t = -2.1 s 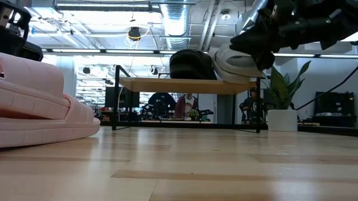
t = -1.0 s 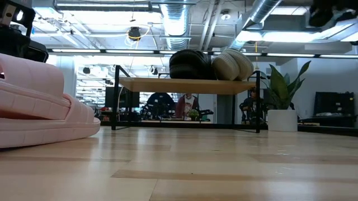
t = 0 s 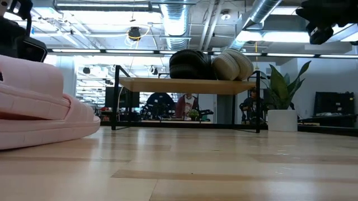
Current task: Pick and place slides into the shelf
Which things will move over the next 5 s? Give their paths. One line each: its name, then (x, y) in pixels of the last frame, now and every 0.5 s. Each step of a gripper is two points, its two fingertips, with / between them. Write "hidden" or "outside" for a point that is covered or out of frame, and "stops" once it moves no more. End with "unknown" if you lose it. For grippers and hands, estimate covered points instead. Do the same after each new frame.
pair of pink slides: (36, 104) (37, 105) (38, 106) (43, 107) (48, 108) (48, 106) (48, 105) (48, 105) (48, 107) (53, 103) (58, 99)
robot's left gripper: (3, 84)/(11, 65) outside/(11, 87) (6, 115)/(18, 100) (18, 118)/(20, 116) (55, 104)/(55, 104) (68, 61)/(68, 61) (42, 89)/(42, 89) (32, 99)/(41, 91) (39, 107)/(50, 97) (44, 127)/(56, 118) (51, 127)/(57, 121)
robot's right gripper: (301, 6)/(297, 11) (301, 12)/(297, 17) (301, 11)/(297, 16) (301, 11)/(297, 16) (299, 13)/(296, 18) (299, 15)/(296, 20) (300, 19)/(297, 24) stops

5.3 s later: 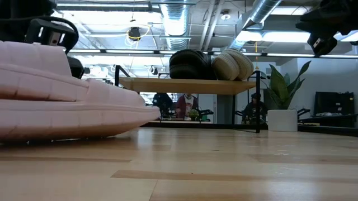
pair of pink slides: (60, 97) (62, 96) (85, 56) (111, 20) (128, 23) (138, 18) (141, 30) (144, 41) (147, 54) stops
robot's left gripper: (71, 113)/(72, 111) (81, 111)/(82, 108) (108, 79)/(109, 76) (121, 31)/(121, 29) (125, 26)/(126, 25) (131, 21)/(132, 20) (144, 39)/(145, 38) (139, 50)/(140, 49) (141, 56)/(142, 55) stops

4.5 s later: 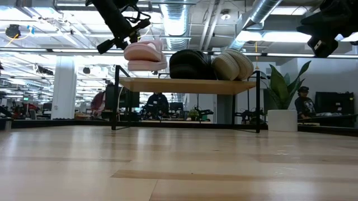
pair of pink slides: (145, 56) (147, 54) (149, 59) (150, 65) stops
robot's left gripper: (139, 59)/(140, 58) (141, 57)/(142, 56) (144, 61)/(145, 61) (144, 67)/(145, 67) (142, 68)/(144, 67) (136, 71)/(144, 68) (135, 71)/(144, 68) (134, 70)/(142, 69) (138, 71)/(146, 68) (138, 72)/(146, 68) (139, 68)/(146, 65)

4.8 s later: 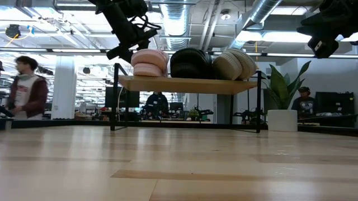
robot's left gripper: (141, 69)/(148, 65) (135, 70)/(143, 66) (137, 70)/(145, 65) (139, 68)/(147, 63) (138, 67)/(145, 62) (136, 48)/(142, 42) outside outside outside (114, 21)/(109, 6) (106, 35)/(100, 22)
robot's right gripper: (301, 25)/(298, 30) (301, 25)/(298, 30) (301, 25)/(298, 30) (301, 25)/(298, 30) (301, 25)/(298, 30) (301, 25)/(298, 30) (301, 25)/(298, 30) (298, 26)/(296, 31) (298, 27)/(295, 31) (298, 25)/(295, 29) (297, 8)/(294, 13)

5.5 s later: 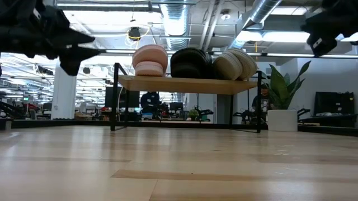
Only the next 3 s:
robot's left gripper: (99, 50)/(94, 39) (97, 70)/(93, 61) (99, 71)/(96, 64) stops
robot's right gripper: (305, 22)/(302, 27) (298, 43)/(297, 47) (303, 73)/(301, 76) stops

